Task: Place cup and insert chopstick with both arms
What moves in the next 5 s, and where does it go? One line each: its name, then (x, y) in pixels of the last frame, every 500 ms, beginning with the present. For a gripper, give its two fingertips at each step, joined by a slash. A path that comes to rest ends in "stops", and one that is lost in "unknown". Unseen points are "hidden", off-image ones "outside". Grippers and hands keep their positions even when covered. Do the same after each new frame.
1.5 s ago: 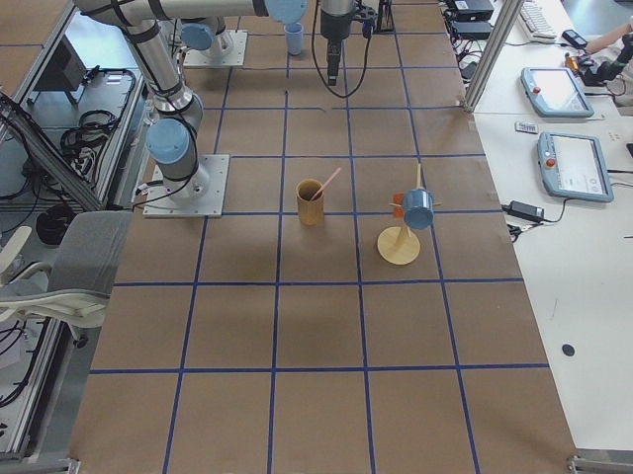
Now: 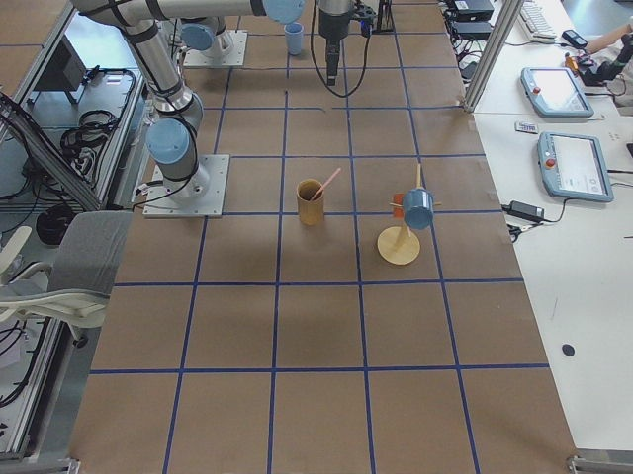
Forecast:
robot's left gripper: outside outside outside outside outside outside outside outside outside outside/(313, 1) (301, 9)/(300, 23)
robot's right gripper: (332, 65)/(331, 84) (330, 66)/(331, 85) (329, 66)/(330, 85) (329, 65)/(330, 84) (329, 63)/(330, 83) (332, 69)/(333, 89) (332, 107)/(334, 129) (332, 138)/(336, 161) (333, 161)/(338, 185) (332, 167)/(336, 188) (333, 172)/(335, 183)

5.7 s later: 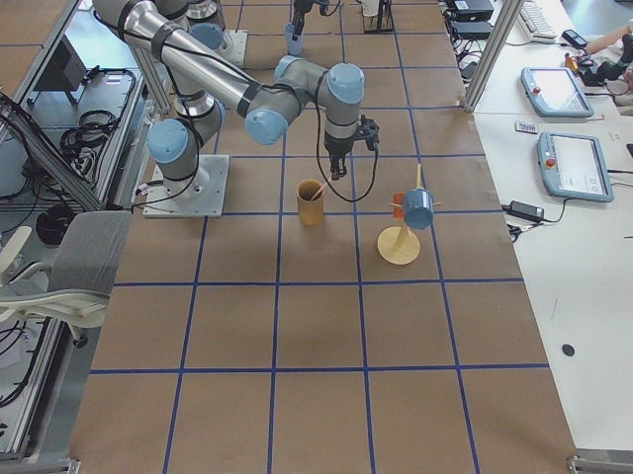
light blue cup: (294, 39) (294, 39) (298, 35) (302, 32) (306, 44) (310, 57) (314, 70) (318, 83) (318, 98) stops
pink chopstick: (322, 189) (322, 189) (322, 187) (320, 185) (331, 163) (342, 140) (354, 120) (364, 105) (362, 95) (363, 88) (364, 81)
robot's left gripper: (293, 24)/(294, 38) (289, 33)/(289, 41) (292, 35)/(292, 36) (302, 30)/(303, 31) (306, 40)/(307, 40) (310, 55)/(311, 55) (321, 70)/(322, 71) (323, 89)/(324, 90) (321, 92)/(327, 95) (325, 76)/(343, 84) (337, 30)/(349, 41)
robot's right gripper: (334, 172)/(335, 179) (335, 173)/(336, 179) (335, 173)/(336, 177) (336, 168)/(337, 171) (343, 151)/(344, 154) (358, 117)/(359, 120) (376, 89)/(377, 92) (380, 69)/(380, 72) (377, 67)/(378, 70) (376, 63)/(376, 65) (377, 56)/(378, 58)

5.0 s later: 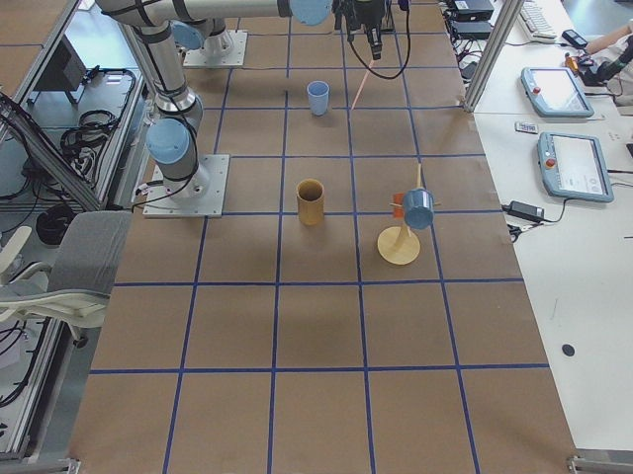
pink chopstick: (364, 82) (358, 69) (352, 57) (345, 48) (338, 48) (331, 49) (329, 63) (326, 78) (323, 93) stops
robot's left gripper: (336, 33)/(349, 43) outside/(333, 4) outside outside stops
robot's right gripper: (377, 57)/(378, 60) (370, 34)/(371, 36) (363, 24)/(363, 26) (353, 20)/(353, 22) (342, 19)/(342, 21) (337, 25)/(337, 26) (339, 28)/(339, 30) (338, 31)/(338, 35) (340, 20)/(338, 38) (347, 42)/(345, 59) (340, 65)/(337, 83)

